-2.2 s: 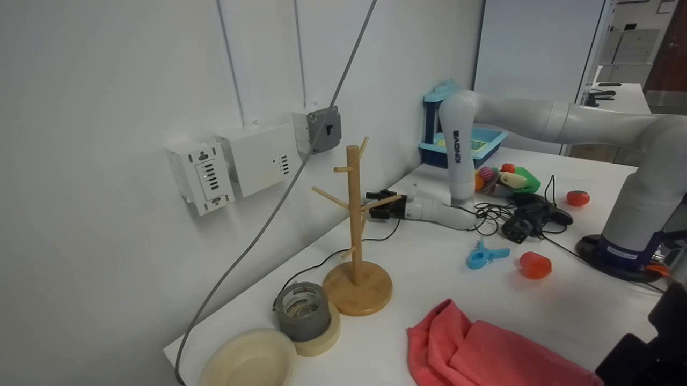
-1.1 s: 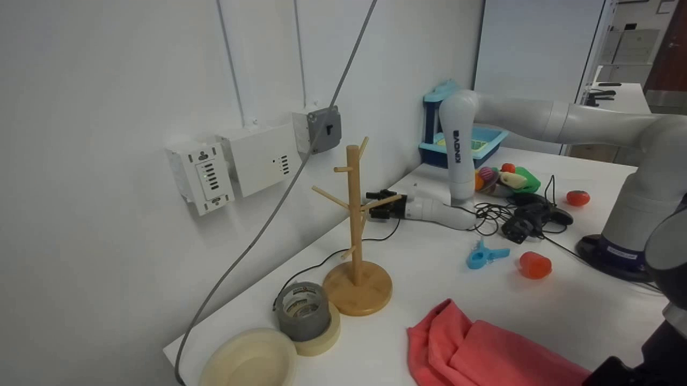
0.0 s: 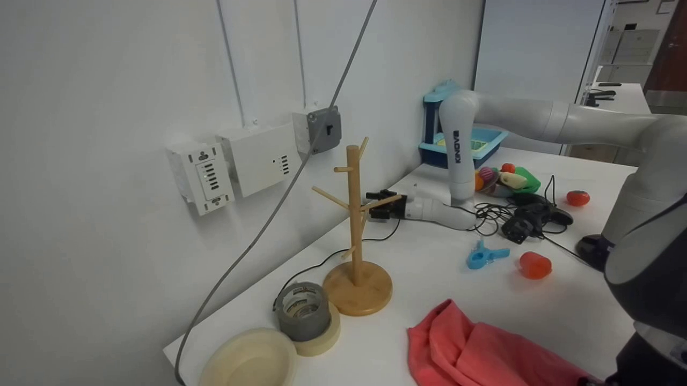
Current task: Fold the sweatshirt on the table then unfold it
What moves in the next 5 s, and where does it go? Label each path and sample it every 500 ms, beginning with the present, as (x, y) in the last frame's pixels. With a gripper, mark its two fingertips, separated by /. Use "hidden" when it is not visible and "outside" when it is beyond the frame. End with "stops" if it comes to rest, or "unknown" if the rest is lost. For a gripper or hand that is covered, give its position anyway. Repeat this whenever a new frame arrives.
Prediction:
red sweatshirt: (496, 358) (499, 361) (508, 370) (511, 369) (514, 369) (535, 367) (543, 364) (551, 365) (560, 368) (554, 361) (551, 359)
gripper: outside outside outside outside outside outside outside outside outside (643, 381)/(628, 380) (603, 361)/(589, 361)

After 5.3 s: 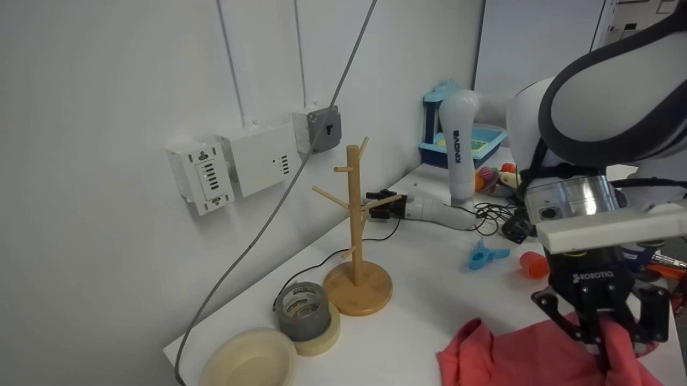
red sweatshirt: (552, 360) (561, 362) (544, 357) (512, 351) (496, 348) (487, 345) (480, 340) (473, 335) (476, 334) (480, 334) (484, 333)
gripper: (626, 373)/(611, 373) (640, 374)/(624, 375) (597, 349)/(583, 351) (552, 334)/(540, 335) (524, 328)/(514, 329) (497, 323)/(488, 323) (462, 316)/(454, 315) (454, 319)/(431, 316) (461, 324)/(418, 319) (482, 328)/(435, 324) (506, 323)/(456, 323)

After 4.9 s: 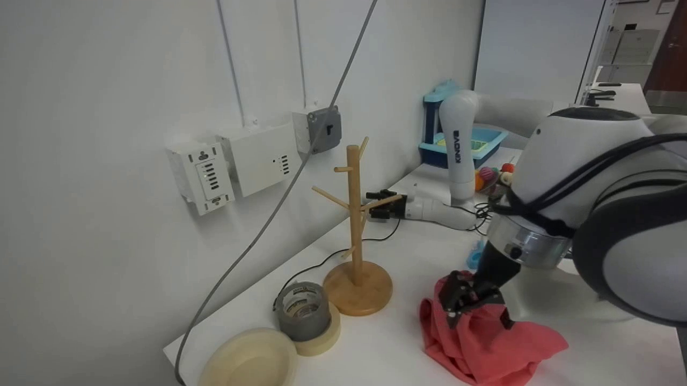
gripper: (502, 324)/(453, 323) (538, 328)/(490, 340) (581, 330)/(537, 361) (610, 330)/(573, 377) (610, 328)/(574, 375) (610, 328)/(574, 375) (610, 330)/(574, 377) (594, 333)/(555, 376) (542, 325)/(496, 353) (511, 328)/(461, 344) (483, 318)/(436, 330)

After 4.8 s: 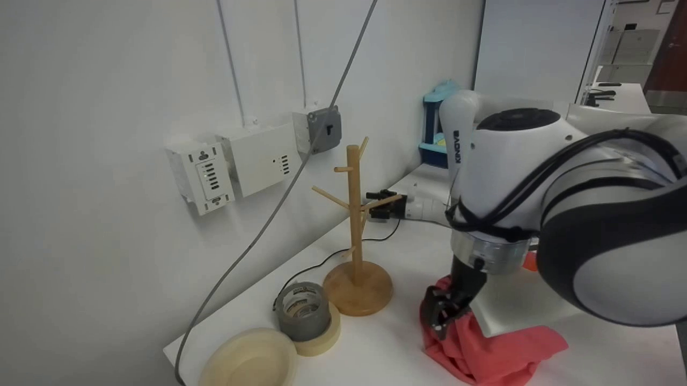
red sweatshirt: (484, 333) (484, 333) (484, 333) (484, 333) (485, 333) (487, 333) (489, 333) (497, 323) (504, 316) stops
gripper: (491, 322)/(443, 334) (477, 315)/(431, 327) (473, 308)/(433, 319) (465, 314)/(444, 320) (451, 311)/(446, 312) (458, 298)/(453, 299) (499, 297)/(493, 299) (527, 271)/(522, 273) (546, 255)/(532, 262) (567, 245)/(528, 266) (556, 268)/(510, 288)

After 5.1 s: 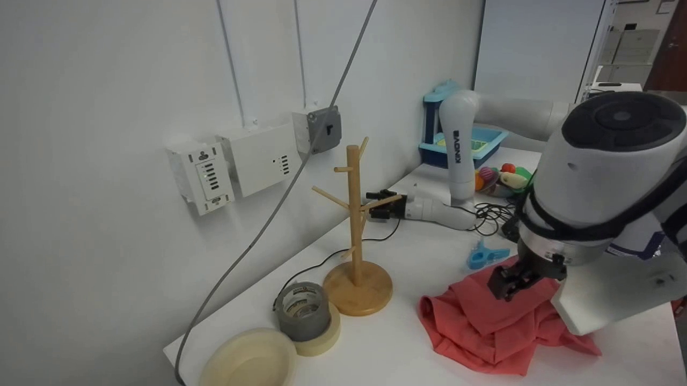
gripper: (553, 275)/(506, 295) (559, 312)/(510, 329) (561, 317)/(510, 326) (557, 319)/(506, 317) (539, 312)/(502, 310) (523, 308)/(516, 308) (531, 315)/(506, 313) (544, 316)/(494, 311) (547, 306)/(498, 302) (537, 306)/(507, 303) (518, 301)/(516, 301)

